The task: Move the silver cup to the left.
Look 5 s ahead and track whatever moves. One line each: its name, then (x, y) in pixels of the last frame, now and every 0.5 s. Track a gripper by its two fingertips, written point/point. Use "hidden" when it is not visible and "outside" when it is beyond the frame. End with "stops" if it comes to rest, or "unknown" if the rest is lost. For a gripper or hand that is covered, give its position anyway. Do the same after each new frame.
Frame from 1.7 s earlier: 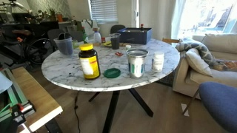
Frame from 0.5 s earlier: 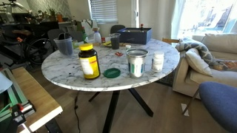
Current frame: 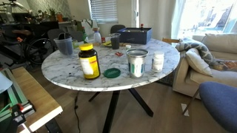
gripper: outside (92, 1)/(94, 0) (97, 8)/(100, 6) (98, 7)/(101, 6) (107, 18)/(111, 15) (113, 22)/(116, 19) (117, 21)/(120, 20) (119, 24)/(122, 25) (129, 34)/(135, 32) (129, 37)/(136, 35) (128, 37)/(133, 37)

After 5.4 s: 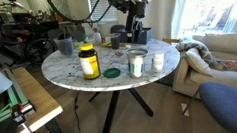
silver cup: (137, 63) (137, 63) (137, 63) (137, 63) (137, 63) (137, 63) (137, 63) (135, 61) (130, 50) (115, 33) (100, 25)
gripper: (130, 43)/(136, 43) (128, 48)/(134, 48) (128, 49)/(134, 49) (140, 46)/(140, 46) (143, 48)/(141, 48) (137, 48)/(136, 48) (134, 50)/(134, 50) (134, 50)/(133, 50) (128, 39)/(128, 39) (110, 6)/(110, 6) (95, 16)/(95, 16)

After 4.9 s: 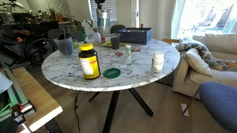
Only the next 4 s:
silver cup: (104, 21) (96, 32) (97, 33) (92, 37) (83, 44) (81, 45) (83, 47) (85, 50) (85, 50)
gripper: (100, 10)/(100, 10) (92, 22)/(92, 22) (96, 22)/(96, 22) (91, 28)/(91, 28) (83, 35)/(83, 35) (82, 36)/(82, 36) (84, 38)/(84, 38) (85, 39)/(87, 39) (88, 26)/(88, 26)

